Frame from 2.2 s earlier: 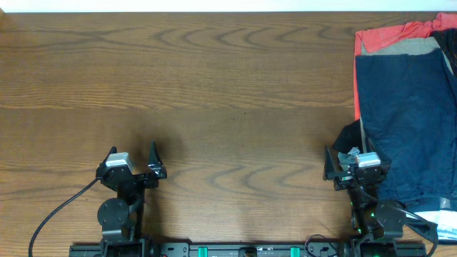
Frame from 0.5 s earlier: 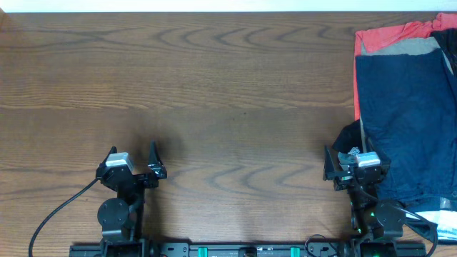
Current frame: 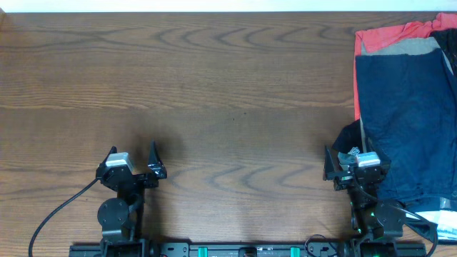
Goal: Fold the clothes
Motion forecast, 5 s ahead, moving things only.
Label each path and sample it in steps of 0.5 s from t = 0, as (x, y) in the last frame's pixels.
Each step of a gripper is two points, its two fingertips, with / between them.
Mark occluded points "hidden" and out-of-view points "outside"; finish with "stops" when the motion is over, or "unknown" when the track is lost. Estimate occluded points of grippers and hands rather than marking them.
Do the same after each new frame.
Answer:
navy blue shorts: (410, 128) (410, 128) (410, 128) (410, 128) (410, 128) (410, 128) (411, 127) (401, 123) (362, 120) (339, 120) (338, 120)
robot's left gripper: (117, 148)/(153, 144) (117, 148)/(153, 144) (129, 158)/(163, 154) (123, 157)/(159, 150) (124, 157)/(161, 149) (124, 157)/(161, 149) (124, 157)/(161, 149) (124, 157)/(161, 149) (124, 157)/(160, 149) (136, 156)/(168, 142) (192, 158)/(220, 148)
robot's right gripper: (327, 147)/(367, 139) (327, 146)/(366, 140) (334, 147)/(374, 144) (340, 134)/(380, 134) (362, 134)/(384, 137) (365, 143)/(379, 145) (374, 145)/(374, 145) (370, 93)/(370, 93) (272, 102)/(272, 102) (272, 114)/(307, 105) (330, 109)/(371, 111)

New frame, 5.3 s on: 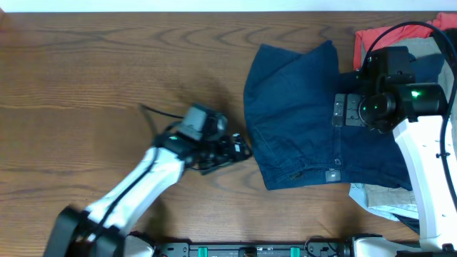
navy blue shorts: (337, 120) (311, 124) (285, 128) (237, 115) (218, 109) (213, 109) (201, 108) (200, 108) (200, 108) (200, 108) (205, 107)
robot's left gripper: (227, 164)/(254, 155) (271, 179)/(281, 176) (208, 161)/(209, 160) (140, 141)/(157, 122) (184, 197)/(205, 182) (197, 199)/(198, 199) (160, 200)/(170, 189) (166, 205)/(178, 191) (170, 197)/(174, 191) (172, 194)/(172, 193) (167, 191)/(168, 191)
robot's right gripper: (337, 113)/(377, 117) (337, 114)/(378, 117) (344, 114)/(385, 119) (340, 114)/(380, 120) (339, 116)/(380, 121) (340, 117)/(380, 122) (318, 131)/(353, 138) (289, 146)/(313, 157) (286, 154)/(306, 168) (300, 153)/(300, 153) (320, 137)/(320, 137)

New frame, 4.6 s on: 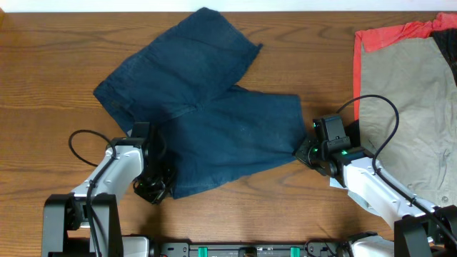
navy blue shorts: (200, 108) (206, 107) (223, 125) (224, 113) (217, 112) (210, 113) (206, 114) (206, 114) (224, 118) (235, 124) (235, 124)
robot's left gripper: (171, 195)/(171, 195) (169, 191)/(169, 190) (175, 199)/(176, 198) (162, 153)/(163, 152) (148, 149)/(149, 145) (128, 169)/(137, 142) (122, 160)/(136, 133) (131, 166)/(148, 141) (138, 174)/(157, 150) (135, 167)/(158, 143) (138, 162)/(161, 140)
robot's right gripper: (301, 153)/(301, 153) (327, 135)/(327, 135) (354, 118)/(354, 118) (324, 64)/(324, 64) (276, 44)/(278, 43) (259, 73)/(289, 71) (263, 84)/(282, 81) (259, 96)/(279, 92) (294, 119)/(301, 118) (295, 104)/(317, 103) (271, 104)/(289, 105)

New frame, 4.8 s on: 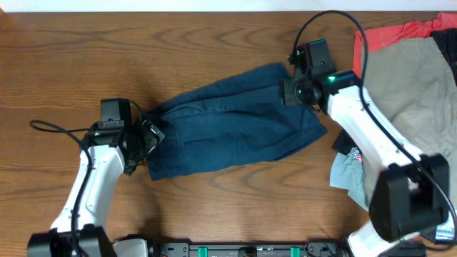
navy blue shorts: (235, 124) (235, 124) (235, 124) (235, 124) (235, 123) (234, 122) (233, 121) (231, 122) (222, 127) (203, 137) (199, 141)
robot's left gripper: (137, 159)/(159, 136) (138, 165)/(161, 142) (138, 165)/(161, 142) (138, 165)/(161, 143) (138, 166)/(161, 143) (138, 167)/(161, 144) (141, 160)/(164, 138) (161, 155)/(171, 146) (160, 165)/(161, 165) (148, 137)/(149, 136) (149, 139)/(150, 138)
robot's right gripper: (280, 94)/(299, 93) (262, 97)/(282, 100) (261, 98)/(280, 106) (277, 92)/(296, 102) (288, 84)/(288, 84) (261, 62)/(287, 68) (268, 97)/(296, 100) (274, 90)/(280, 89) (248, 120)/(248, 120) (190, 167)/(190, 166) (225, 133)/(233, 130)

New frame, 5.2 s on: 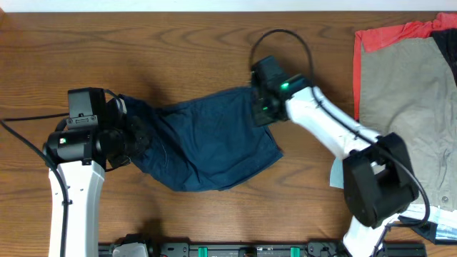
navy blue shorts: (201, 141) (213, 140) (226, 137) (231, 141) (231, 141) (236, 139) (140, 100) (93, 98) stops
robot's left gripper: (149, 139)/(149, 138) (172, 129)/(173, 129) (219, 130)/(221, 129) (216, 126)/(231, 121) (175, 128)/(197, 116) (203, 130)/(204, 129) (100, 103)/(107, 91) (105, 132)/(121, 104) (172, 156)/(205, 153) (145, 157)/(183, 154) (126, 167)/(166, 164)
robot's right gripper: (264, 116)/(267, 115) (272, 135)/(275, 134) (259, 144)/(264, 142) (289, 137)/(306, 136) (300, 132)/(319, 131) (301, 134)/(319, 133) (301, 135)/(320, 134) (298, 133)/(321, 132) (294, 133)/(326, 138) (329, 122)/(366, 127) (340, 151)/(381, 152)

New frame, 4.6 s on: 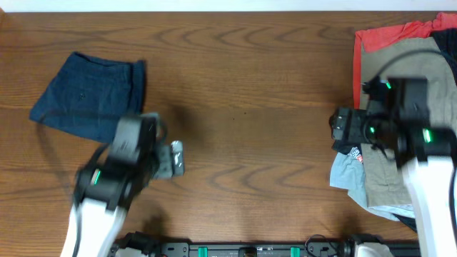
robot's left gripper: (141, 158)/(180, 155) (125, 167)/(165, 165) (125, 167)/(165, 165) (125, 168)/(165, 165) (125, 168)/(165, 165) (125, 168)/(165, 165) (125, 168)/(165, 165) (125, 168)/(165, 165) (119, 173)/(158, 169) (125, 143)/(163, 144) (127, 145)/(165, 146)
robot's right gripper: (332, 120)/(370, 124) (340, 157)/(381, 158) (338, 176)/(378, 177) (341, 170)/(382, 170) (338, 147)/(379, 144) (330, 145)/(368, 141) stops

